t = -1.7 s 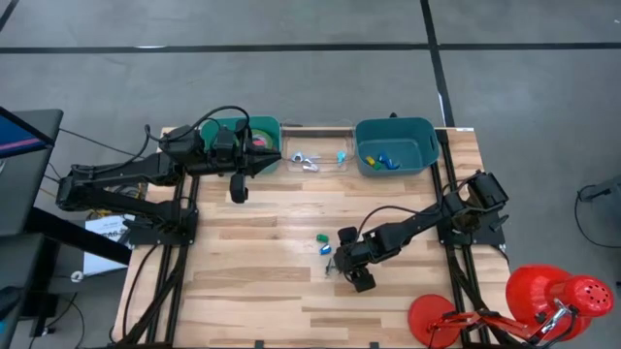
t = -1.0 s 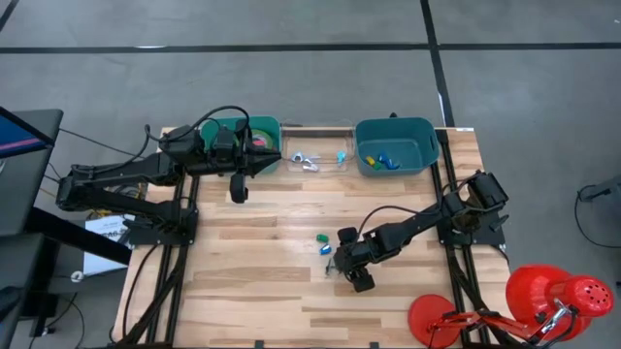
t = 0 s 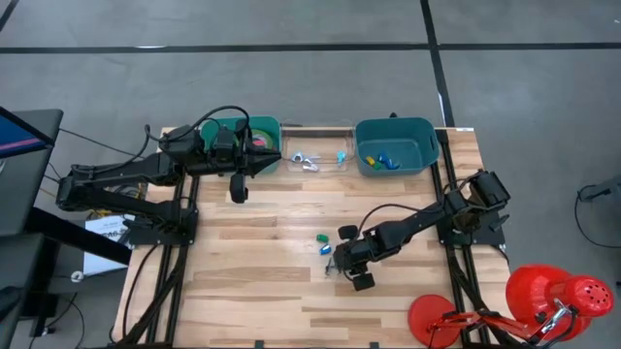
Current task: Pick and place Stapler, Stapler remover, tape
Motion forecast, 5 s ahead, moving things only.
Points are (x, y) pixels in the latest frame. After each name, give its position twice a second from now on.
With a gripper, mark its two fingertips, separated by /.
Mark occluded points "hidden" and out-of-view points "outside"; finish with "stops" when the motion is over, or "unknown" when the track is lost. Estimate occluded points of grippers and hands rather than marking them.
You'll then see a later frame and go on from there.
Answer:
robot's right gripper: (344, 268)/(342, 260) (345, 253)/(344, 246) (353, 264)/(348, 250) (354, 261)/(345, 245) (355, 260)/(344, 246) (352, 263)/(341, 251) (350, 263)/(340, 252) (347, 260)/(343, 255) (347, 259)/(344, 256) (350, 264)/(347, 259) (352, 273)/(350, 268)

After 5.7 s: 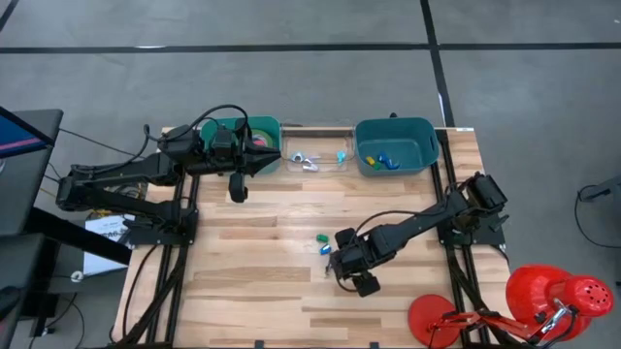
robot's right gripper: (351, 278)/(342, 258) (348, 271)/(338, 250) (349, 272)/(339, 252) (348, 273)/(339, 254) (346, 273)/(339, 256) (346, 271)/(339, 258) (345, 269)/(340, 260) (345, 269)/(340, 260) (344, 269)/(340, 260) (345, 268)/(341, 259) (344, 257)/(340, 248)

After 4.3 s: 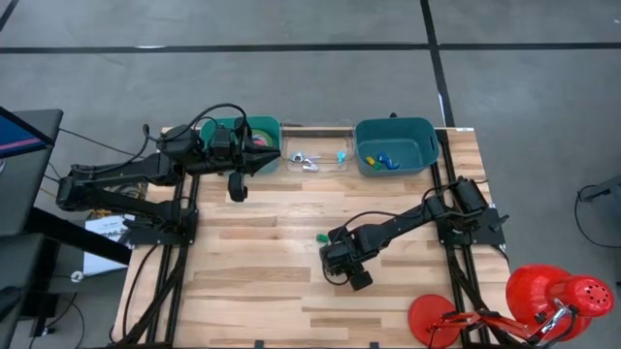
robot's right gripper: (345, 269)/(340, 260) (346, 264)/(342, 254) (342, 244)/(338, 234) (346, 209)/(346, 199) (360, 166)/(363, 157) (372, 148)/(377, 140) (373, 151)/(378, 144) (383, 157)/(389, 150) (382, 157)/(388, 150) stops

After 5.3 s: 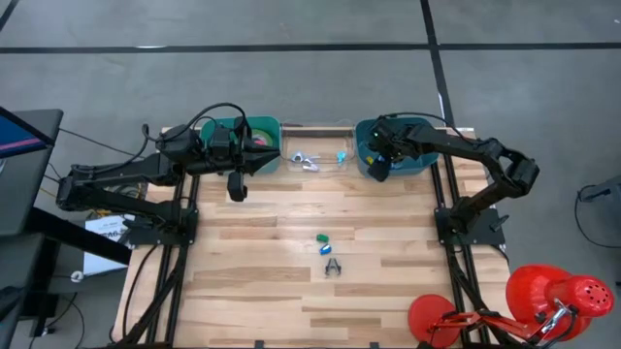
robot's left gripper: (279, 152)/(279, 153) (279, 152)/(279, 153) (279, 152)/(279, 153) (279, 152)/(279, 153) (279, 152)/(279, 153) (279, 151)/(279, 153) (281, 155)/(281, 157) (277, 178)/(277, 179) (267, 190)/(267, 191) (265, 203)/(265, 204) (267, 202)/(266, 203)
robot's right gripper: (376, 165)/(385, 152) (364, 166)/(371, 151) (349, 193)/(351, 174) (347, 228)/(343, 208) (338, 231)/(334, 211) (332, 231)/(329, 211) stops

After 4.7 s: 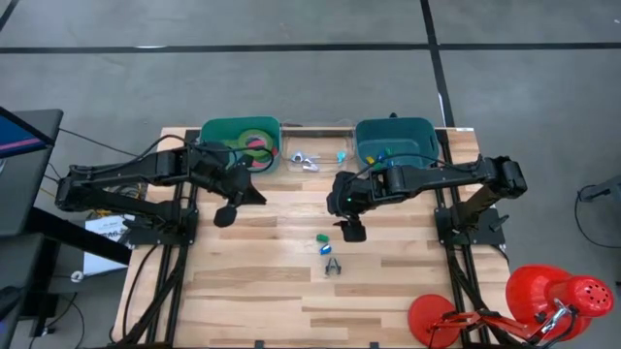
robot's right gripper: (334, 225)/(332, 205) (330, 228)/(327, 209) (326, 231)/(324, 213) (312, 228)/(312, 210) (312, 222)/(312, 204) (313, 223)/(313, 206) (314, 227)/(313, 209) (314, 228)/(313, 210) (315, 228)/(314, 210) (322, 237)/(321, 219) (318, 244)/(318, 226)

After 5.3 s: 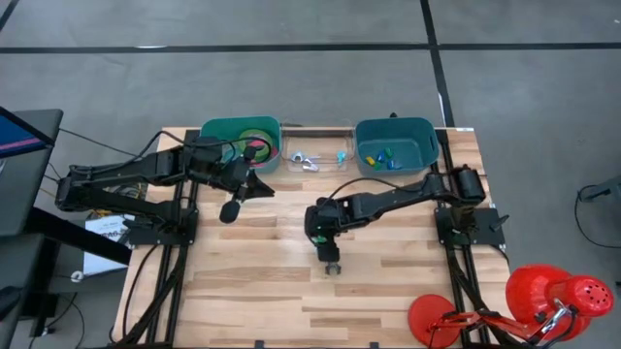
small green stapler: (322, 238) (322, 238) (322, 238) hidden hidden hidden (317, 211) (331, 186) (344, 161) hidden hidden
robot's right gripper: (316, 246)/(315, 229) (320, 248)/(320, 231) (319, 245)/(320, 228) (322, 243)/(323, 232) (322, 240)/(322, 235) (320, 239)/(320, 234) (317, 221)/(317, 217) (329, 181)/(330, 177) (348, 162)/(350, 159) (371, 149)/(374, 146) (374, 147)/(377, 145)

